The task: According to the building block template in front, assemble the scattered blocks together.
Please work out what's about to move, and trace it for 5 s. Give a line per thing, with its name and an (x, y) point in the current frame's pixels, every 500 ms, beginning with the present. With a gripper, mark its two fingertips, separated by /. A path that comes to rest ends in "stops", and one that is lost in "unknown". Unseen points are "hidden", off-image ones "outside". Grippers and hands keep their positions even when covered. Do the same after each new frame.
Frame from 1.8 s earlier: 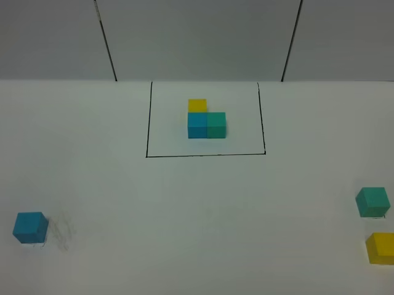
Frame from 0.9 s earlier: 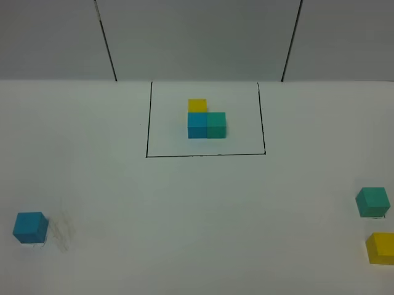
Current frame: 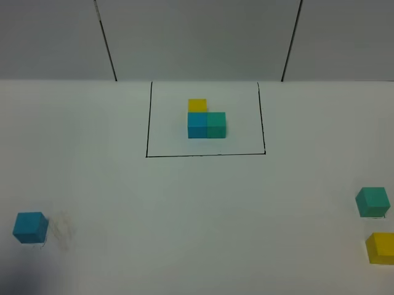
blue cube: (31, 227) (31, 227) (31, 227) (31, 227) (31, 227) (29, 227) (61, 205) (155, 199) (190, 206) (198, 215) (199, 218)
left gripper: outside outside (46, 201)/(23, 198) (46, 218)/(4, 214) (49, 227)/(2, 228) (45, 233)/(9, 234) (72, 204)/(52, 214) (159, 193)/(153, 215) (192, 197)/(190, 221) (202, 204)/(199, 228) (204, 207)/(201, 231)

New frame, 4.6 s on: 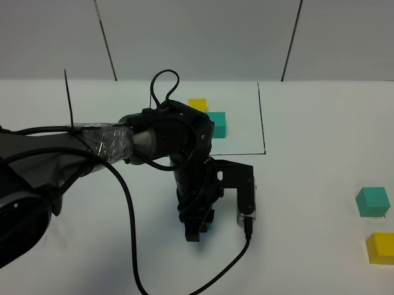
left gripper: (204, 206)/(201, 230) (204, 207)/(201, 232) (204, 208)/(200, 234) (209, 191)/(210, 213) (184, 97)/(192, 113) outside outside outside outside outside outside

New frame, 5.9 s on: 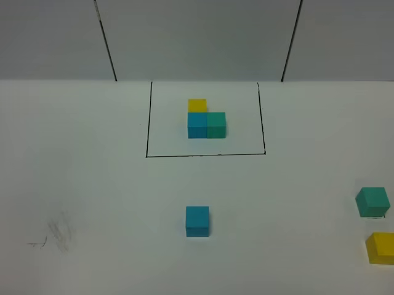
right gripper: outside outside outside outside outside outside (384, 191)/(393, 189) (377, 184)/(393, 183) (364, 189)/(393, 187) (358, 199)/(393, 198) (353, 203)/(393, 207)

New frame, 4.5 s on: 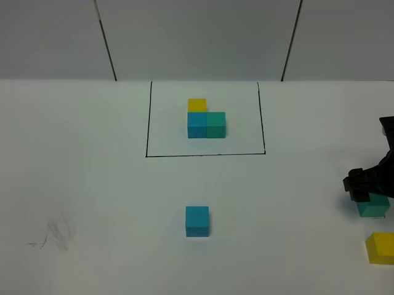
green cube: (372, 202) (372, 202) (372, 203) (357, 184) (300, 180) (254, 199) (239, 207) (225, 215) (222, 217) stops
right gripper: (358, 200)/(393, 199) (354, 204)/(393, 207) (359, 207)/(392, 209) (347, 181)/(370, 192) (299, 173)/(303, 194) (256, 190)/(255, 213) (241, 198)/(240, 221) (227, 204)/(226, 227) (225, 207)/(224, 231) (222, 209)/(222, 232) (222, 210)/(221, 233)

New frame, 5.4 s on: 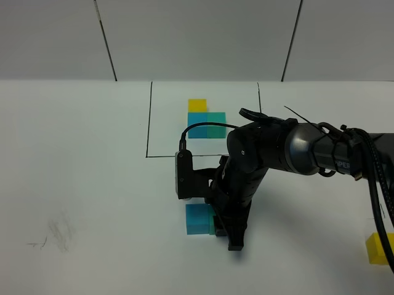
yellow cube: (383, 248) (383, 248) (383, 248) (383, 248) (383, 248) (383, 248) (383, 248) (382, 248) (379, 234) (354, 191) (250, 165)
right gripper: (222, 210)/(221, 234) (223, 206)/(228, 232) (255, 192)/(270, 207) (311, 182)/(331, 191) (336, 205)/(361, 210) (361, 229)/(390, 228) (361, 241)/(393, 240) (360, 249)/(393, 248) (367, 237)/(393, 236) (341, 194)/(371, 193) (236, 167)/(266, 167)

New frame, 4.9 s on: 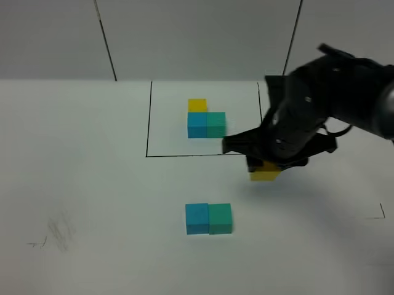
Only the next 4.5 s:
yellow cube: (265, 167) (215, 161) (198, 162) (195, 170) (198, 171) (201, 172) (198, 183) (199, 191) (197, 198) (195, 200)
right gripper: (251, 169)/(282, 168) (201, 164)/(229, 164) (184, 165)/(212, 165) (181, 174)/(209, 172) (185, 175)/(213, 172) (187, 176)/(216, 173) (185, 187)/(213, 185) (186, 194)/(213, 193) (184, 202)/(211, 201) (182, 204)/(209, 203)

